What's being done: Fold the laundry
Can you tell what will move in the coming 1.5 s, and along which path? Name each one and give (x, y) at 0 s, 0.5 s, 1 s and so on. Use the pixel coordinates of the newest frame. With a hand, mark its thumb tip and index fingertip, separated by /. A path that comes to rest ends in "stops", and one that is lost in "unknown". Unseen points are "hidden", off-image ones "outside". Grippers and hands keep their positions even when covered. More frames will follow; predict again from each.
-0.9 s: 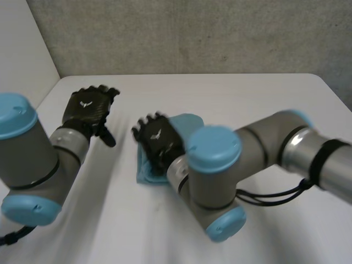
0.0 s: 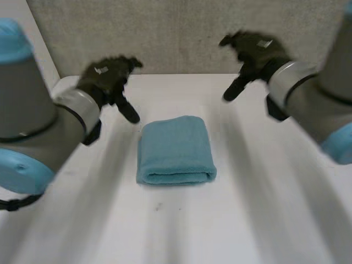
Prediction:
left black-gloved robot hand: (136, 120)/(141, 65) (114, 103)/(119, 40) (102, 94)/(106, 25) (103, 96)/(108, 26)
right black-gloved robot hand: (226, 98)/(221, 45) (262, 95)/(259, 38) (285, 90)/(284, 30) (288, 87)/(286, 24)

